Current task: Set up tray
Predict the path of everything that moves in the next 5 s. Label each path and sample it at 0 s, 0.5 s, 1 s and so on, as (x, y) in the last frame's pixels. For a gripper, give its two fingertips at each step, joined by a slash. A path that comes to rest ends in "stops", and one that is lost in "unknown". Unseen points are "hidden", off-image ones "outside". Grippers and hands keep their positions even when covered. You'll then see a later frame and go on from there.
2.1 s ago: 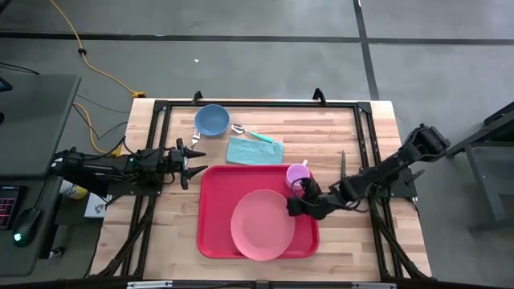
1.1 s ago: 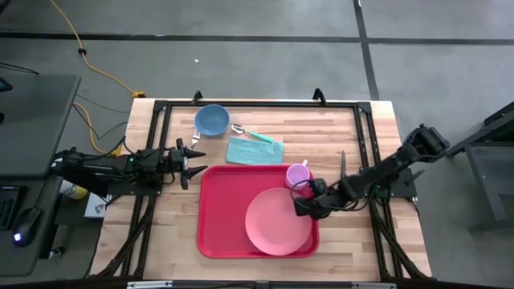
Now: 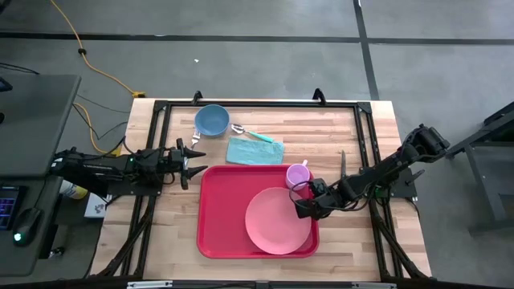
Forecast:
robot's left gripper: (206, 155)/(208, 167) (206, 155)/(208, 167) (206, 154)/(208, 167) (197, 134)/(203, 147) (170, 110)/(180, 122) (129, 90)/(144, 97) (119, 75)/(131, 80) (139, 101)/(147, 106) (149, 116)/(155, 120) (167, 128)/(171, 131) (164, 113)/(166, 119)
robot's right gripper: (303, 211)/(311, 209) (301, 197)/(306, 195) (315, 159)/(315, 159) (333, 138)/(333, 138) (357, 121)/(357, 121) (365, 120)/(365, 120) (363, 123)/(363, 123) (363, 123)/(363, 123) (363, 124)/(363, 124) (363, 124)/(363, 124) (359, 128)/(359, 128)

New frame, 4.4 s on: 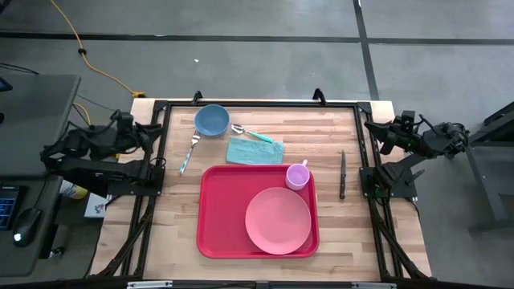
blue bowl: (212, 120) (212, 120) (212, 120) (212, 120) (212, 120) (212, 120) (212, 120) (212, 120) (212, 121) (215, 121) (225, 108)
robot's left gripper: (163, 125)/(167, 128) (167, 118)/(168, 124) (163, 110)/(166, 117) (167, 100)/(173, 107) (184, 87)/(188, 89) (194, 91)/(200, 94) (194, 100)/(201, 110) (203, 102)/(209, 111) (204, 110)/(210, 119) (207, 114)/(207, 114) (216, 101)/(217, 101)

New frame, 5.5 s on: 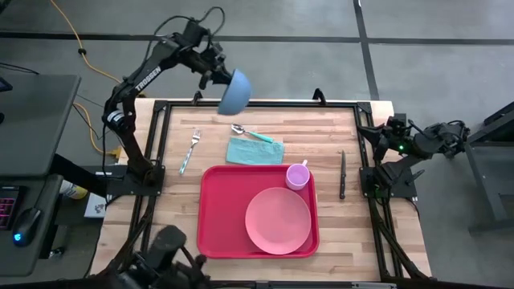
blue bowl: (234, 93) (250, 143) (259, 176) (266, 198) (276, 211) (287, 216) (287, 224) (285, 224) (290, 221) (295, 218) (294, 216)
robot's left gripper: (237, 85)/(237, 85) (253, 130)/(253, 130) (259, 159)/(259, 160) (260, 184)/(261, 185) (271, 193)/(271, 194) (279, 197)/(279, 198) (275, 206)/(276, 206) (279, 206)/(280, 208) (283, 206)/(283, 208) (281, 201)/(283, 206) (277, 197)/(279, 203)
robot's right gripper: (356, 130)/(356, 130) (356, 131)/(356, 131) (355, 132)/(355, 132) (355, 134)/(355, 134) (355, 134)/(355, 134) (354, 136)/(354, 136) (354, 138)/(354, 138) stops

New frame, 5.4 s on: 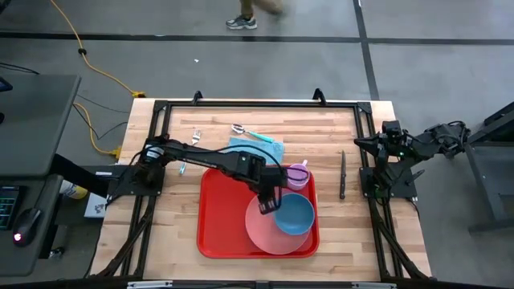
teal cloth napkin: (255, 152) (255, 152) (255, 152) (255, 152) (255, 152) (255, 152) (255, 152) (254, 151) (253, 150) (248, 147) (239, 142)
robot's left gripper: (269, 188)/(271, 195) (243, 153)/(247, 162) (228, 135)/(235, 148) (224, 136)/(234, 146) (228, 136)/(238, 146) (228, 135)/(238, 144) (229, 139)/(239, 148) (233, 143)/(237, 146) (234, 142)/(234, 142) (232, 134)/(233, 134) (221, 131)/(221, 132)

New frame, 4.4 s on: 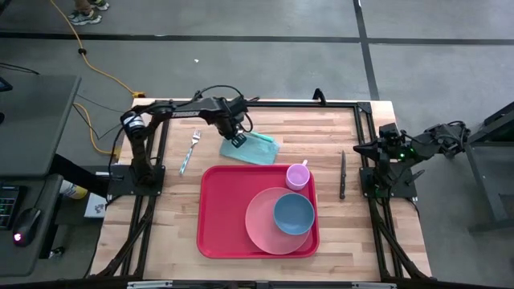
teal cloth napkin: (250, 149) (240, 140) (234, 151) (227, 163) (221, 174) (225, 177) (225, 184) (225, 187) stops
robot's left gripper: (232, 136)/(232, 136) (224, 130)/(224, 131) (214, 143)/(215, 143) (206, 153)/(207, 153) (212, 169)/(213, 169) (217, 178)/(218, 179) (223, 196)/(223, 196) (221, 202)/(224, 203) (211, 213)/(219, 217) (202, 200)/(211, 204) (213, 193)/(213, 194)

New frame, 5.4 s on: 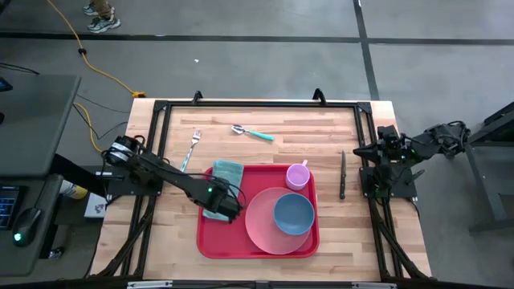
pink plate: (278, 221) (278, 221) (278, 223) (278, 225) (278, 226) (278, 226) (278, 226) (278, 226) (280, 228) stops
teal cloth napkin: (223, 190) (223, 190) (222, 198) (221, 205) (221, 209) (221, 211) (221, 212) (221, 212) (223, 218) (226, 226) (226, 226)
red tray: (258, 211) (258, 211) (258, 214) (258, 218) (258, 219) (258, 219) (258, 219) (258, 219) (259, 222) (261, 226) (261, 226)
robot's left gripper: (220, 204)/(220, 204) (218, 208)/(218, 208) (221, 226)/(221, 226) (224, 232)/(225, 232) (208, 224)/(208, 224) (215, 239)/(216, 239) (215, 225)/(215, 226) (210, 219)/(210, 220) (211, 231)/(211, 231) (221, 246)/(221, 246) (233, 238)/(233, 238)

